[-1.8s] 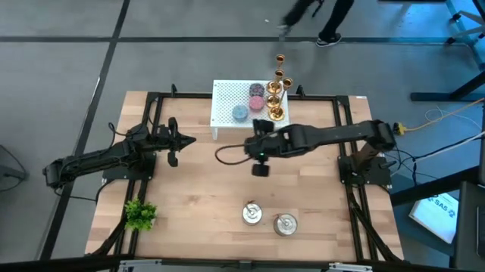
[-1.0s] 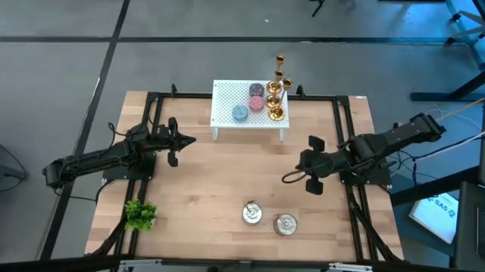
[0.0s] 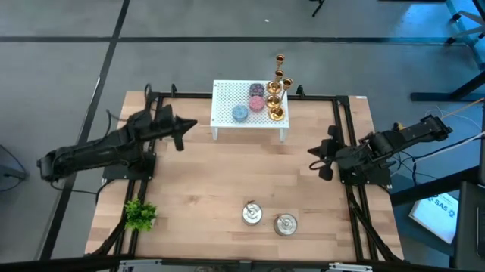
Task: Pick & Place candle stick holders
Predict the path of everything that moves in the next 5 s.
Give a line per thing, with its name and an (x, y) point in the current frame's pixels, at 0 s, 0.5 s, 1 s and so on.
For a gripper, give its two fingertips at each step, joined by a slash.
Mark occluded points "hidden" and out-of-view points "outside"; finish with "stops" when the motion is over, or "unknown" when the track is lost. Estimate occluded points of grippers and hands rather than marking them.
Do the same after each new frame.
blue round candle tin: (240, 113) (240, 113) (242, 113) (244, 114) (248, 115) (253, 116) stops
robot's left gripper: (197, 122)/(197, 122) (220, 105)/(220, 105) (232, 110)/(232, 110) (237, 113)/(237, 113) (241, 116)/(241, 116) (246, 119)/(246, 119) (248, 119)/(248, 119) (231, 118)/(231, 118) (205, 129)/(205, 129) (200, 135)/(200, 135) (200, 133)/(200, 134)
robot's right gripper: (309, 151)/(309, 151) (309, 145)/(309, 145) (309, 146)/(309, 146) (309, 147)/(309, 147) (309, 147)/(309, 147) (309, 148)/(309, 148) (309, 149)/(309, 149) (310, 155)/(310, 155) (309, 168)/(309, 168) (305, 168)/(305, 168) (302, 164)/(302, 164)

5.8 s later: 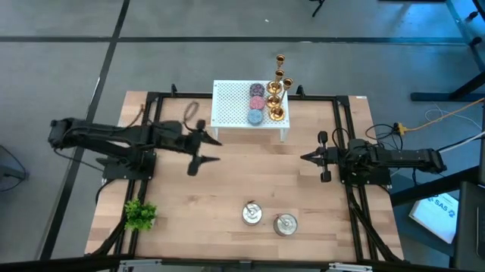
robot's left gripper: (222, 146)/(220, 159) (242, 175)/(238, 191) (254, 193)/(253, 208) (252, 201)/(251, 220) (255, 192)/(255, 214) (254, 197)/(252, 219) (254, 193)/(251, 215) (252, 196)/(250, 217) (253, 202)/(251, 223) (253, 204)/(249, 224) (258, 203)/(253, 224)

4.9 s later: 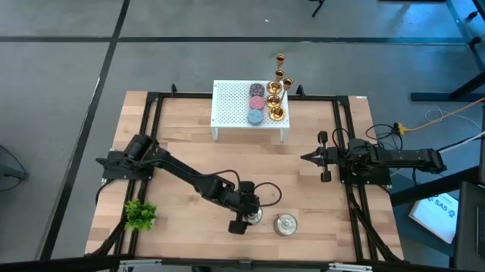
glass jar candle with pink label: (252, 214) (252, 214) (251, 208) (239, 188) (227, 147) (223, 106) (225, 88) stops
robot's left gripper: (257, 203)/(253, 224) (256, 204)/(252, 224) (256, 201)/(253, 219) (245, 181)/(244, 200) (225, 142)/(228, 160) (221, 100)/(228, 114) (223, 82)/(230, 94) (227, 82)/(233, 96) (223, 76)/(230, 91) (214, 70)/(220, 87) (229, 99)/(225, 120)

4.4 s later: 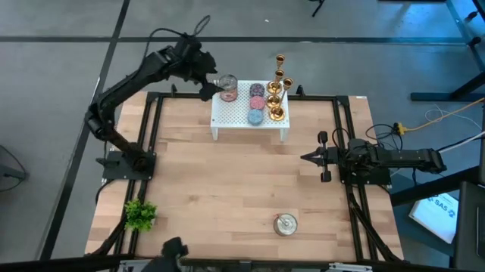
robot's left gripper: (217, 73)/(223, 90) (223, 88)/(221, 110) (244, 137)/(238, 159) (278, 185)/(269, 207) (290, 210)/(286, 234) (288, 213)/(285, 237) (292, 210)/(290, 232) (295, 219)/(292, 241) (295, 223)/(289, 246) (296, 218)/(291, 242) (292, 216)/(290, 239)

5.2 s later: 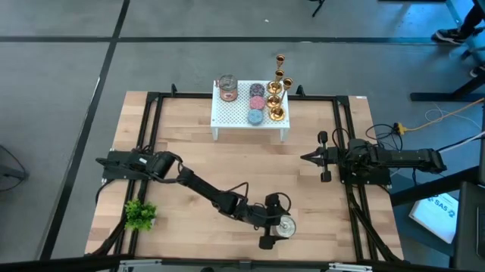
grey glass jar candle: (284, 227) (284, 227) (284, 224) (284, 223) (284, 220) (283, 211) (265, 194) (245, 163) (231, 127) (226, 110) (225, 108)
robot's left gripper: (291, 216)/(288, 238) (289, 216)/(286, 238) (290, 214)/(288, 236) (290, 214)/(288, 236) (290, 212)/(289, 232) (289, 204)/(289, 223) (273, 184)/(274, 205) (239, 158)/(244, 178) (229, 117)/(239, 134) (222, 104)/(233, 117) (222, 98)/(233, 109)

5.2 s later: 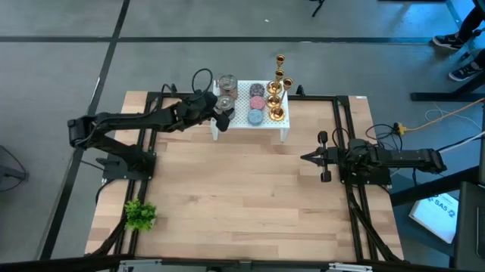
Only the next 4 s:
robot's left gripper: (223, 97)/(234, 109) (224, 95)/(236, 108) (218, 89)/(230, 104) (204, 106)/(214, 124) (199, 132)/(198, 154) (193, 128)/(194, 149) (195, 133)/(197, 151) stops

